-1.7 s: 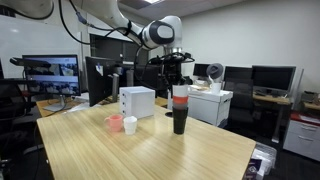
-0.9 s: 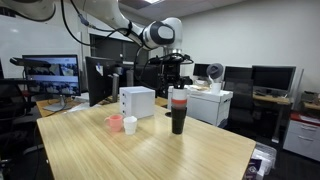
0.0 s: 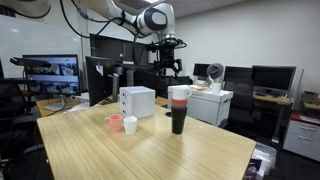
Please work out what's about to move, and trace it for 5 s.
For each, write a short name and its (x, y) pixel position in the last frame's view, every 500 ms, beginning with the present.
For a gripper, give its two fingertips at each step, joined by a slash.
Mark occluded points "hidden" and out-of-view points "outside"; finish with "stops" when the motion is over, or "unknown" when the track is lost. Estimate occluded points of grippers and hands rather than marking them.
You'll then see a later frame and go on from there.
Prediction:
pink mug: (115, 123) (115, 123) (115, 123) (115, 123) (115, 123) (115, 123) (115, 123) (114, 123) (115, 113) (132, 94) (150, 81)
gripper: (176, 80)/(161, 80) (160, 91)/(146, 89) (145, 99)/(131, 96) (127, 108)/(111, 104) (123, 117)/(106, 116) (125, 117)/(108, 117) (125, 119)/(108, 119) (123, 121)/(111, 121) (123, 113)/(111, 112) (139, 91)/(128, 91) (160, 75)/(149, 76)

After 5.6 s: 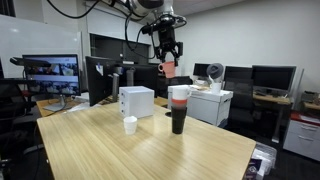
pink mug: (169, 69) (179, 74) (181, 85) stops
gripper: (176, 67)/(165, 68) (187, 71)/(177, 72) (189, 83)/(179, 83) (190, 85)/(178, 84) (187, 78)/(172, 78) (174, 71)/(160, 72) (158, 85)/(144, 84) (153, 104)/(138, 104) (139, 119)/(123, 117) (132, 124)/(117, 121) (134, 125)/(118, 122)

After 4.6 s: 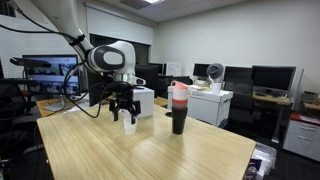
white foam cup: (130, 125) (130, 125) (130, 125) (127, 125) (119, 125) (122, 117) (123, 107) (129, 97) (137, 88) (144, 77) (151, 65)
gripper: (133, 124)/(117, 121) (134, 126)/(118, 123) (135, 129)/(120, 127) (134, 132)/(123, 130) (124, 132)/(114, 130) (127, 124)/(116, 122) (127, 115)/(116, 112) (134, 104)/(123, 102) (143, 93)/(132, 93) (149, 81)/(138, 81) (158, 69)/(147, 70)

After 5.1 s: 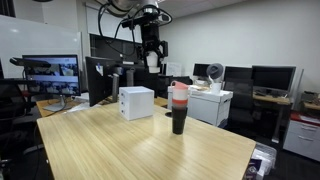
white foam cup: (153, 64) (163, 60) (176, 62) (182, 68) (183, 73) (181, 76) (179, 77) (177, 78) (177, 78) (183, 83) (185, 84)
gripper: (159, 68)/(148, 69) (170, 64)/(158, 65) (183, 67)/(171, 68) (189, 73)/(178, 74) (189, 78)/(179, 78) (188, 82)/(177, 82) (184, 82)/(174, 82) (182, 83)/(172, 83) (183, 83)/(171, 82) stops

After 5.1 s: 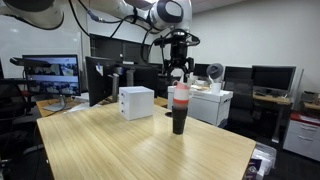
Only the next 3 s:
gripper: (185, 82)/(169, 82) (178, 74)/(163, 74) (169, 68)/(154, 68) (151, 75)/(136, 73) (143, 76)/(128, 74) stops

